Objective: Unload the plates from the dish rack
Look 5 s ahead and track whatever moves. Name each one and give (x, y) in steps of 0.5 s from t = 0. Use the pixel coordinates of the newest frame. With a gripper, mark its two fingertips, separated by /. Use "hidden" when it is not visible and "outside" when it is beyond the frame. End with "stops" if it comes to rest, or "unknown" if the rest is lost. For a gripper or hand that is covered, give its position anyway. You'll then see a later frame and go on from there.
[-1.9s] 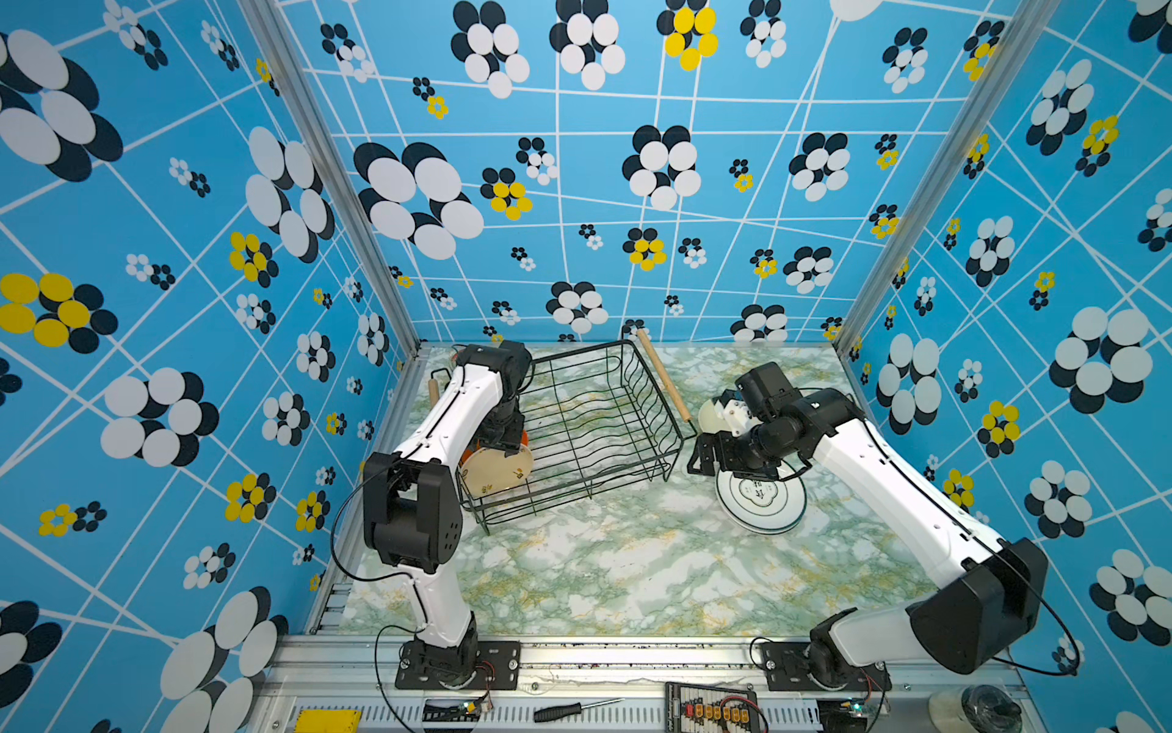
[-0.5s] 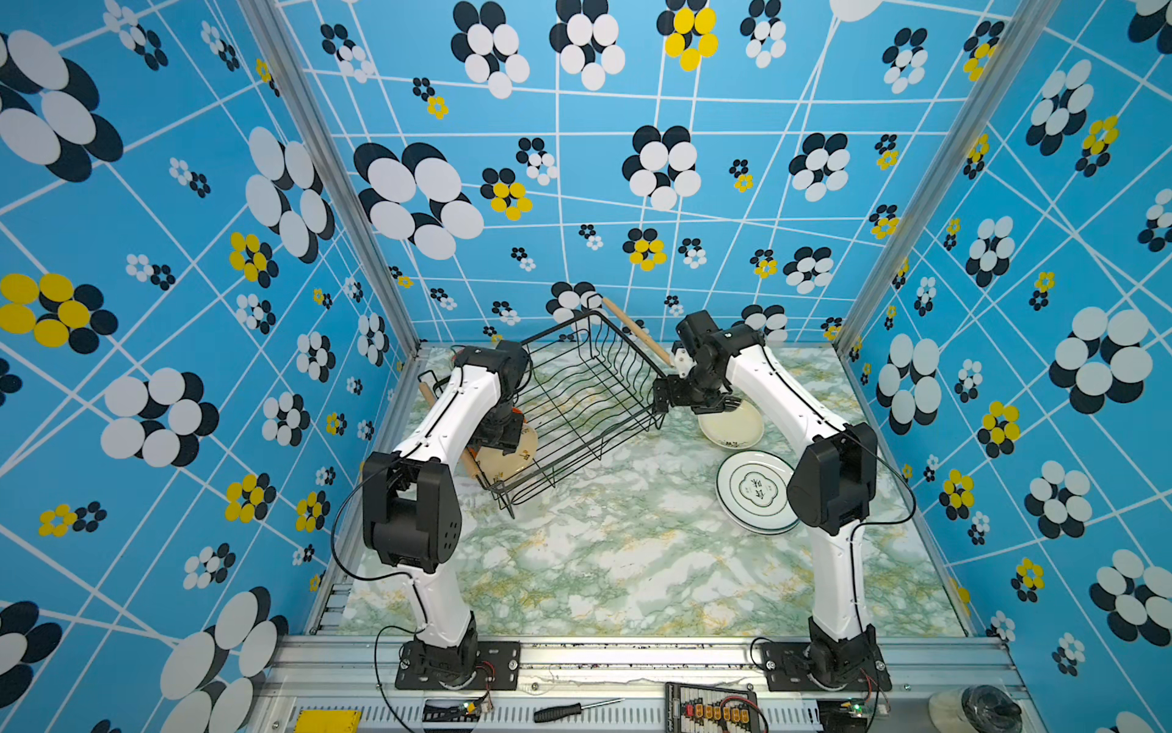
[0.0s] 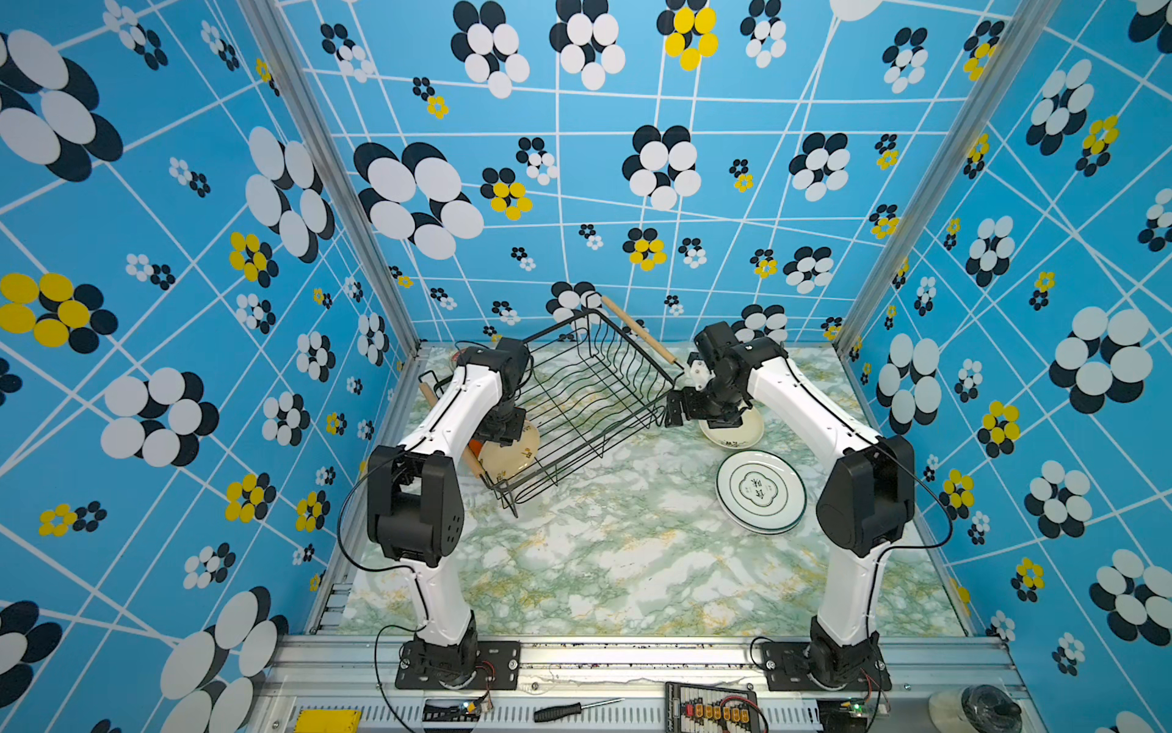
cream patterned plate: (509, 451) (513, 445) (515, 445) (513, 451) (513, 451) (535, 436) (572, 411) (609, 386) (643, 367) (659, 372) (670, 368)
robot's left gripper: (488, 437)/(503, 440) (491, 438)/(504, 440) (493, 442)/(502, 444) (497, 460)/(503, 461) (498, 463)/(502, 463) (502, 459)/(507, 459) (513, 425)/(517, 425) (589, 406)/(593, 405) (641, 398)/(644, 396) (659, 403)/(662, 401) (666, 399)/(670, 395)
robot's right gripper: (667, 424)/(709, 425) (691, 431)/(734, 436) (694, 434)/(736, 440) (694, 435)/(736, 441) (694, 435)/(736, 442) (692, 435)/(734, 442) (697, 429)/(739, 436) (700, 406)/(736, 419) (683, 396)/(704, 416) (678, 377)/(684, 390) (683, 371)/(684, 373)

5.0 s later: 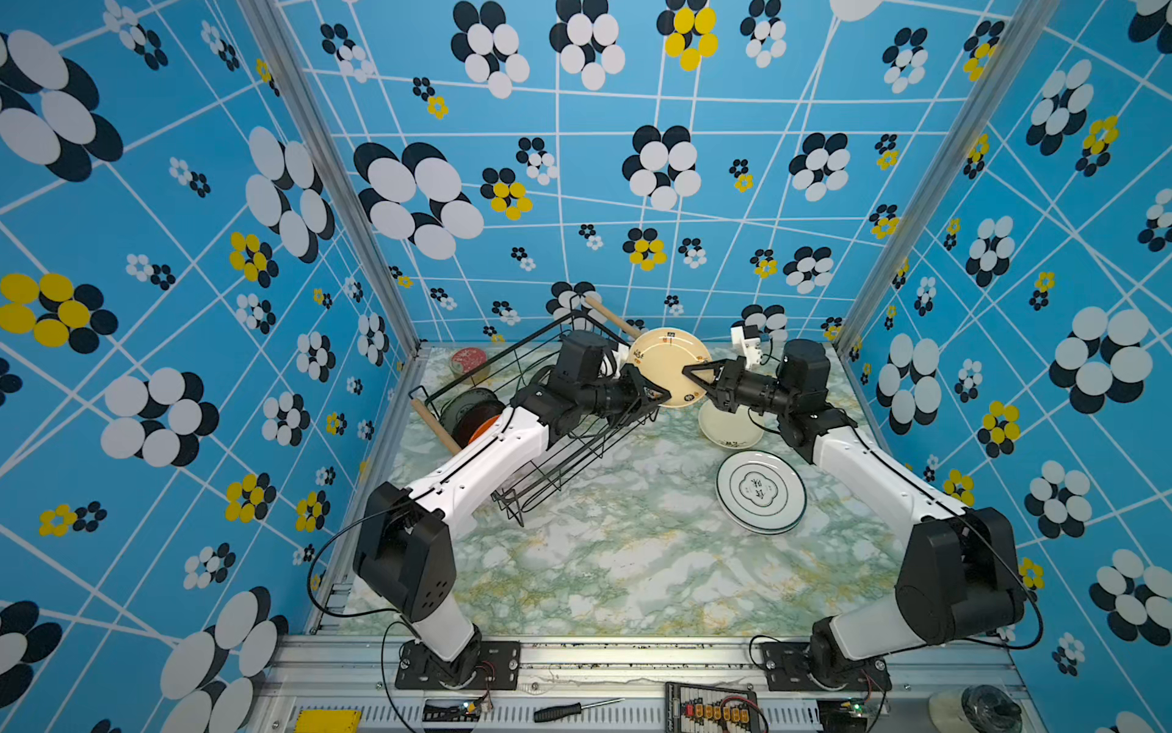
cream patterned plate: (670, 368) (678, 367) (711, 364) (746, 378) (749, 407) (744, 411) (739, 415) (734, 420) stops
robot's left gripper: (666, 399)/(670, 395) (653, 413)/(677, 397) (585, 405)/(621, 387) (538, 409)/(578, 392) (517, 415)/(562, 399) (510, 417)/(558, 406) (505, 409)/(555, 403) (498, 415)/(547, 408) (493, 415)/(543, 409) (491, 419)/(539, 417) (471, 415)/(517, 418)
robot's right gripper: (683, 371)/(684, 373) (683, 376)/(684, 379) (733, 359)/(734, 362) (765, 388)/(767, 391) (766, 409)/(769, 411) (763, 417)/(765, 419) (756, 420)/(765, 429) (747, 421)/(763, 433) (739, 424)/(763, 435) (736, 426)/(775, 440) (740, 424)/(780, 439)

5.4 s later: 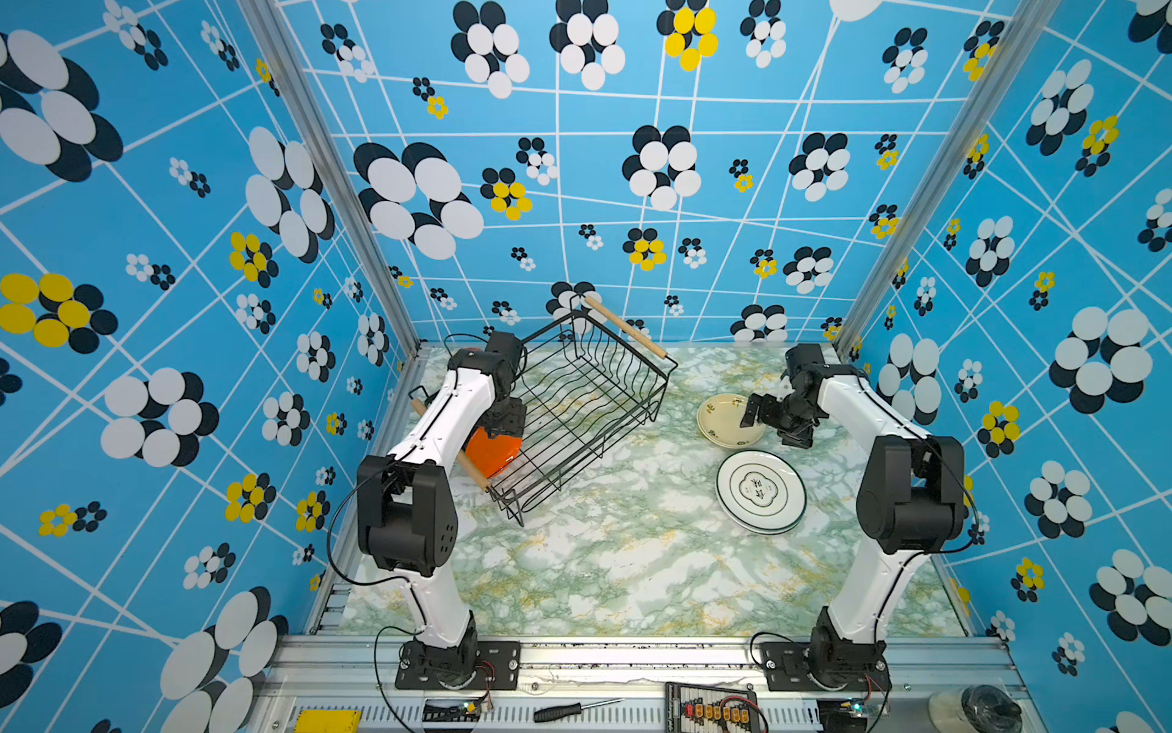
orange plate: (493, 447) (493, 447) (496, 447) (499, 443) (503, 433) (511, 416) (546, 365) (624, 350) (668, 350) (683, 363) (690, 362)
robot's left gripper: (473, 422)/(511, 426) (480, 428)/(503, 431) (480, 432)/(494, 434) (485, 440)/(492, 441) (488, 443)/(492, 444) (496, 424)/(501, 424) (536, 385)/(541, 384) (618, 372)/(622, 371) (666, 373)/(669, 371) (679, 389)/(681, 387) (695, 396)/(698, 394)
robot's right gripper: (742, 425)/(782, 441) (750, 427)/(789, 446) (754, 427)/(793, 447) (754, 427)/(792, 448) (754, 427)/(792, 447) (755, 422)/(793, 443) (752, 394)/(782, 418) (750, 369)/(758, 396) (730, 371)/(733, 395) (719, 368)/(720, 383) (713, 368)/(714, 376)

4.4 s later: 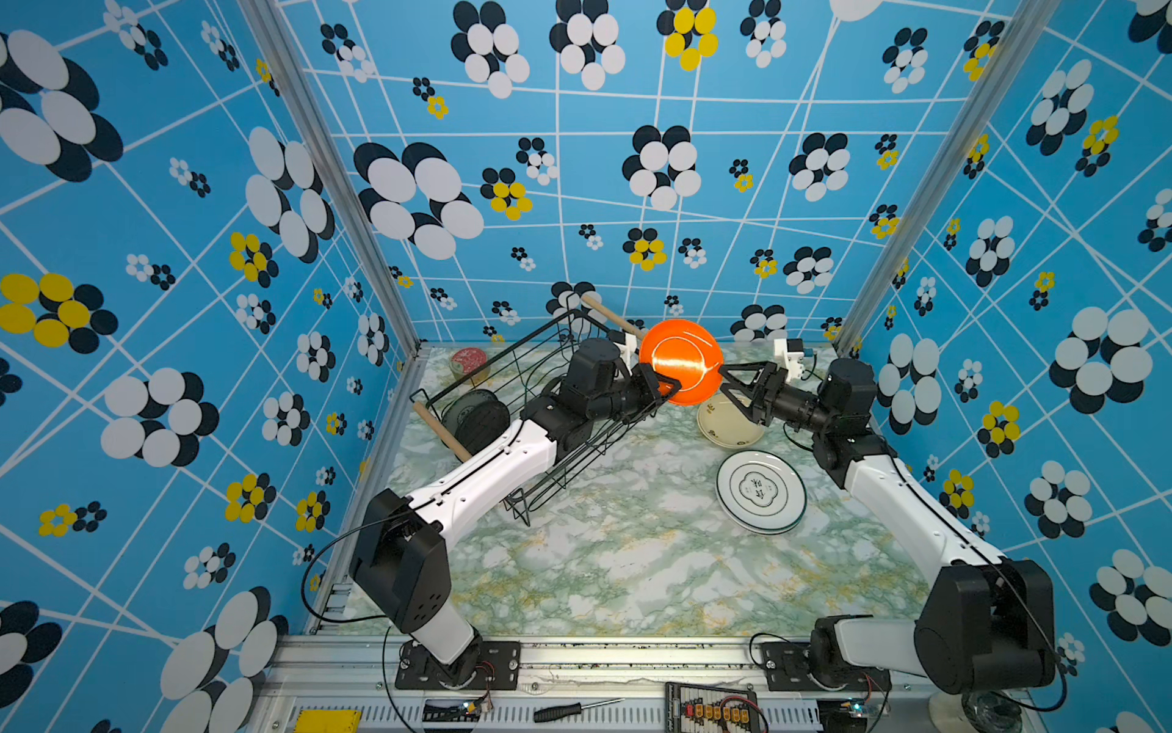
orange plate: (681, 363) (689, 362) (696, 362) (703, 361) (733, 361) (757, 378) (754, 399) (744, 409) (740, 411) stops
robot's left gripper: (676, 385)/(679, 383) (693, 396)/(696, 394) (696, 398)/(705, 390) (682, 401)/(703, 390) (597, 382)/(630, 374) (530, 386)/(575, 374) (502, 389)/(551, 379) (498, 391)/(547, 382) (483, 392)/(533, 384) (470, 390)/(521, 381) (471, 395)/(522, 386)
robot's right gripper: (720, 368)/(721, 386) (713, 368)/(714, 378) (714, 369)/(714, 372) (716, 358)/(717, 361) (744, 350)/(746, 352) (778, 370)/(782, 372) (768, 392)/(772, 394) (759, 403)/(763, 404) (754, 401)/(758, 403) (749, 411)/(762, 416) (746, 419)/(765, 427)

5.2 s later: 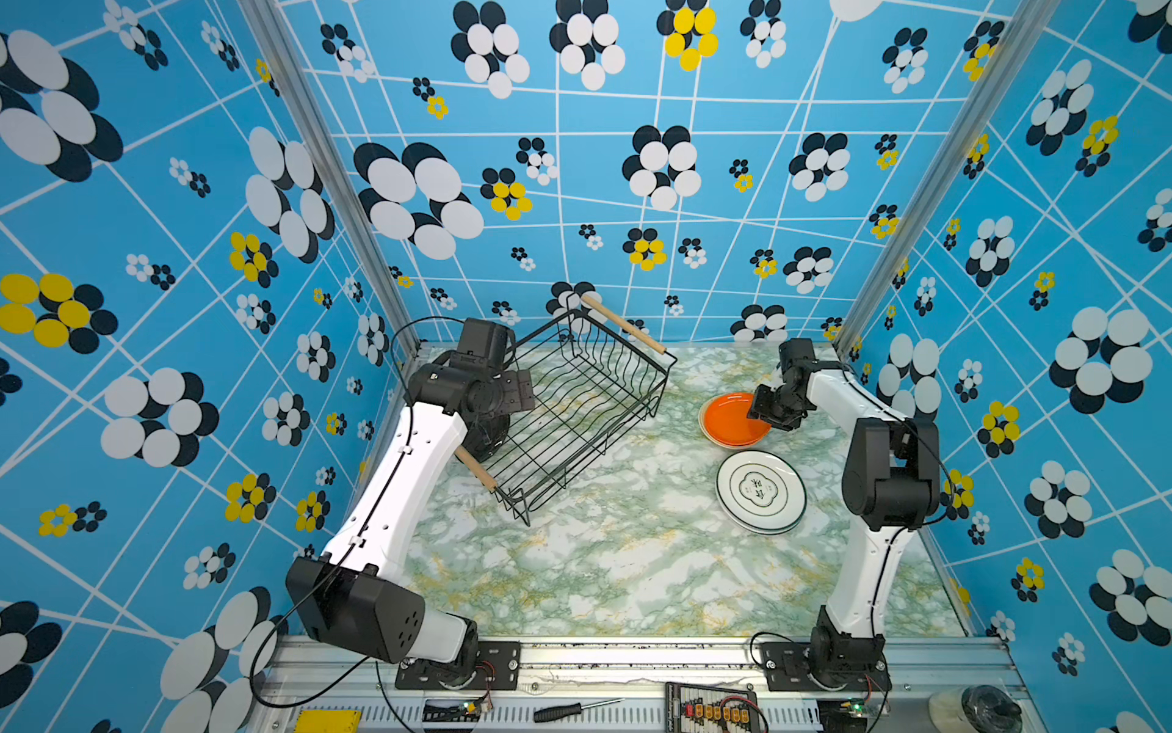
robot's left gripper: (472, 397)/(522, 388) (473, 398)/(523, 391) (469, 403)/(519, 399) (463, 401)/(510, 403) (466, 403)/(502, 408) (466, 411)/(489, 416) (469, 414)/(481, 417) (474, 417)/(478, 418) (475, 423)/(479, 424) (472, 442)/(476, 443) (479, 440)/(483, 441)
robot's right gripper: (748, 415)/(768, 423) (745, 421)/(766, 429) (736, 425)/(767, 433) (737, 428)/(779, 438) (746, 431)/(788, 443) stops

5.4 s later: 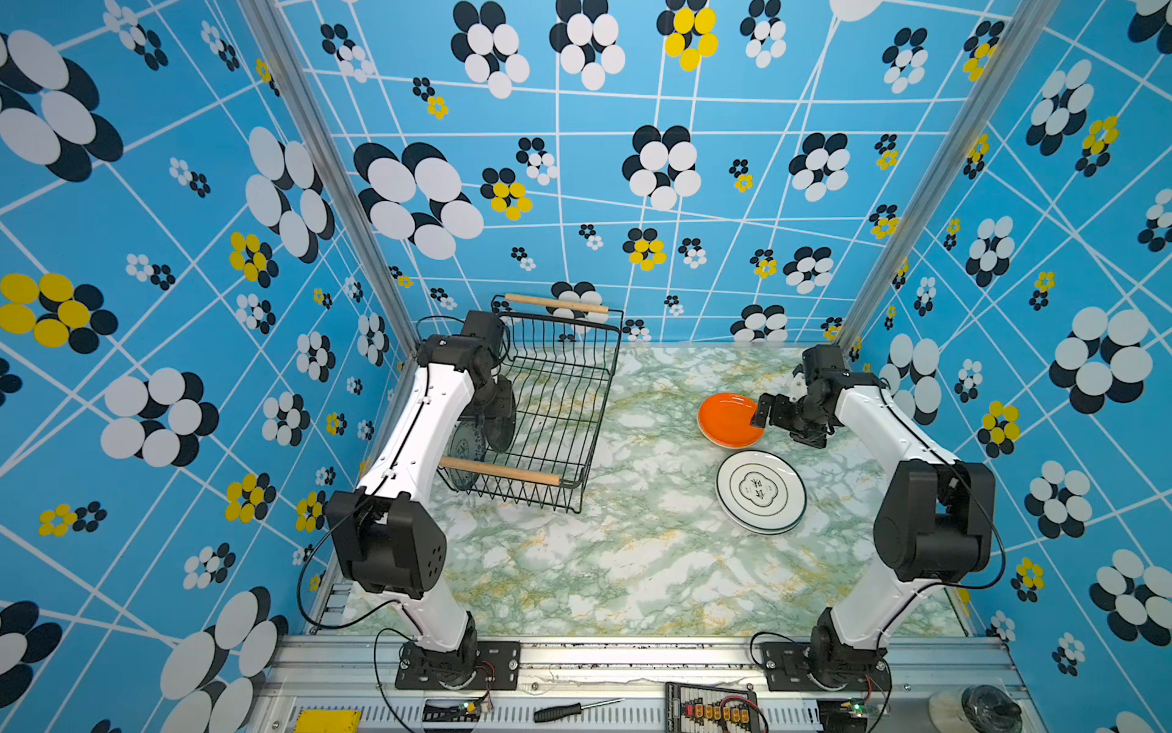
black plate: (498, 414) (579, 370) (614, 362) (646, 359) (665, 361) (667, 357) (682, 352) (704, 353) (746, 379) (754, 402) (747, 410)
robot's left gripper: (487, 411)/(491, 411) (565, 375)/(569, 374) (612, 372)/(614, 369) (638, 371)/(640, 368) (657, 372)/(659, 369) (660, 379)/(668, 368) (642, 377)/(660, 362) (554, 367)/(584, 355) (480, 402)/(529, 388) (456, 428)/(507, 418) (452, 431)/(503, 421)
robot's right gripper: (753, 422)/(794, 438) (736, 385)/(764, 408) (688, 377)/(699, 401) (678, 368)/(682, 385) (672, 369)/(674, 376) (673, 368)/(673, 371) (676, 355)/(676, 358) (713, 364)/(715, 366) (758, 384)/(762, 386) (763, 412)/(767, 414) (752, 417)/(755, 419)

